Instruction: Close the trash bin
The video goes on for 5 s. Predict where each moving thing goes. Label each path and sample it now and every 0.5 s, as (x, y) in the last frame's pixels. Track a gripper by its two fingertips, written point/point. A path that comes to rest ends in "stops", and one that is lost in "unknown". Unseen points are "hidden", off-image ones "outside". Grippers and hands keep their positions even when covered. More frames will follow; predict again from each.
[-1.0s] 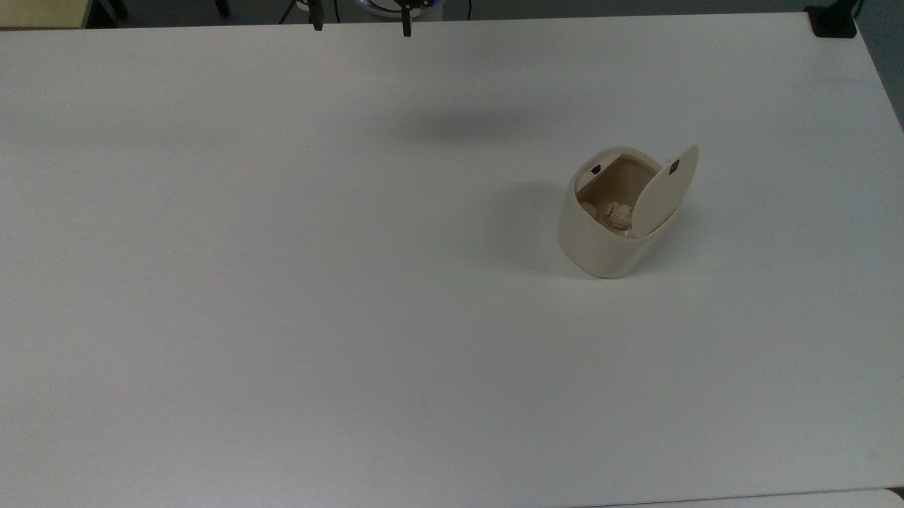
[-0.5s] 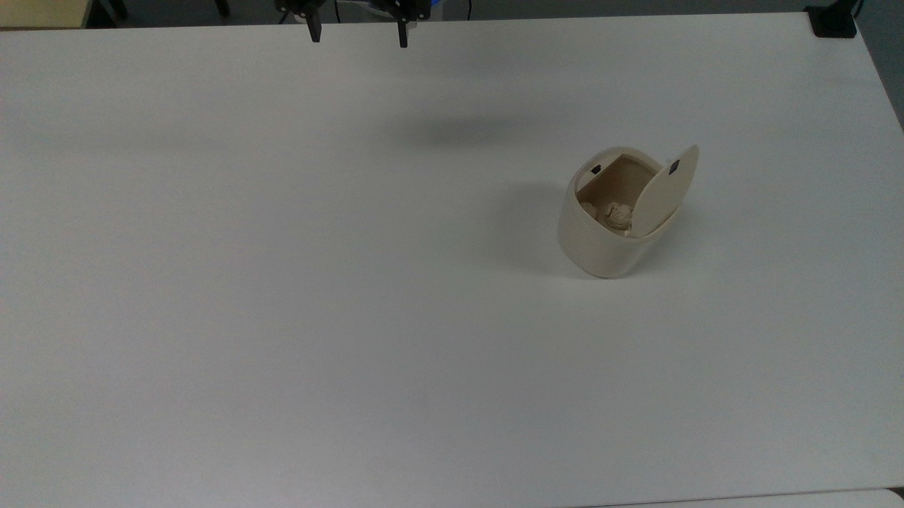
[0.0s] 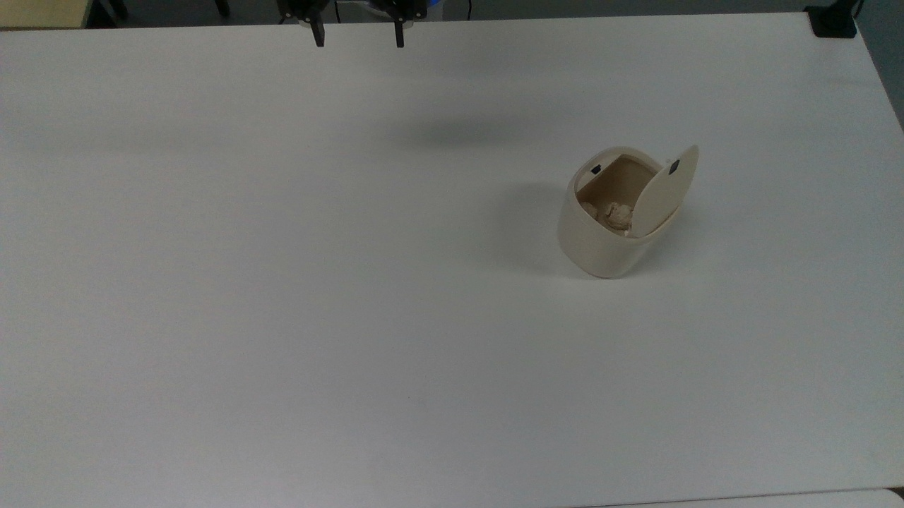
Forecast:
beige trash bin lid: (664, 193) (664, 193) (664, 193) (664, 193) (665, 195) (667, 195) (664, 194) (654, 191) (639, 190) (632, 195) (629, 198)
gripper: (326, 39)/(397, 40) (405, 71)/(408, 70) (531, 112)/(532, 112) (645, 148)/(646, 148) (676, 167)/(676, 166) (683, 167)/(683, 167) (678, 177)/(678, 177) (669, 180)/(669, 180) (621, 178)/(622, 178) (605, 192)/(606, 191) (607, 195)/(607, 194)

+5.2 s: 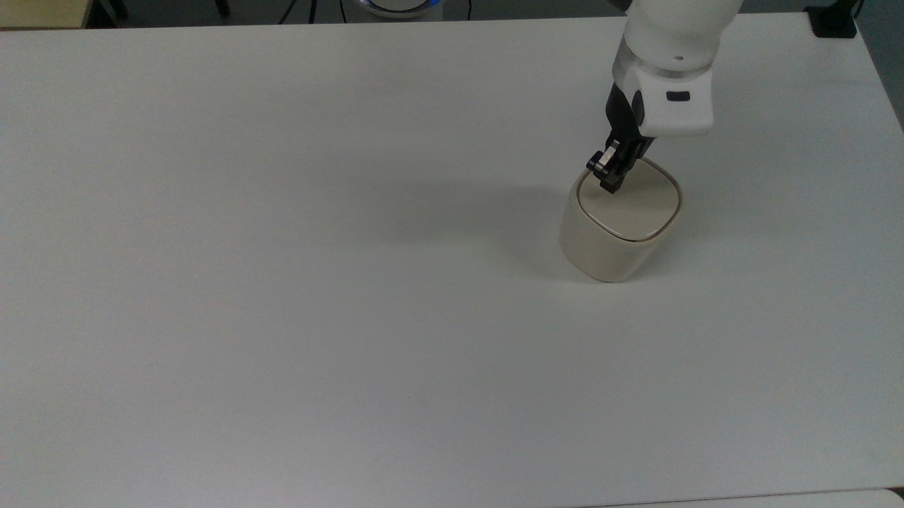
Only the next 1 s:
gripper: (611, 189)/(611, 189) (525, 110)/(529, 108) (365, 52)/(410, 51)

